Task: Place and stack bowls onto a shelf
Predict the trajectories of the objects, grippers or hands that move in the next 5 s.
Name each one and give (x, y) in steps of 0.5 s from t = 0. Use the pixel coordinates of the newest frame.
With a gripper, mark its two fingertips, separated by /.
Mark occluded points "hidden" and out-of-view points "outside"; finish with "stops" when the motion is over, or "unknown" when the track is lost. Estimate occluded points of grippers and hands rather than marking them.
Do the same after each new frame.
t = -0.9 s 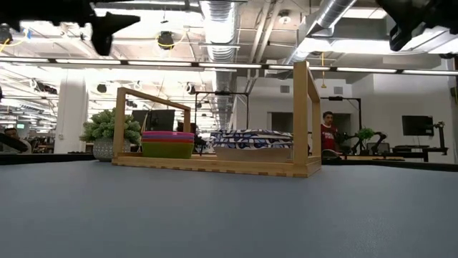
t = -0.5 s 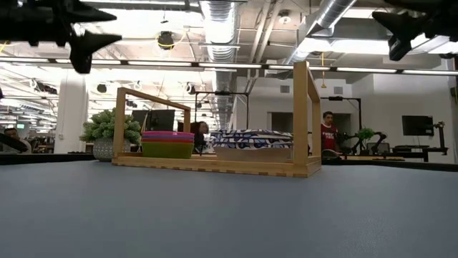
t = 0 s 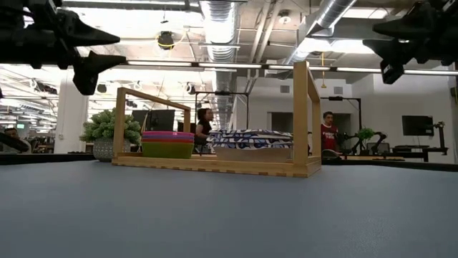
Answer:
robot's left gripper: (126, 58)/(121, 42) (122, 59)/(115, 42) (118, 56)/(109, 38) (108, 67)/(93, 50) (104, 65)/(87, 50) (106, 67)/(90, 52) stops
robot's right gripper: (376, 28)/(365, 43) (375, 45)/(363, 59) (375, 48)/(363, 61) (375, 51)/(363, 64) stops

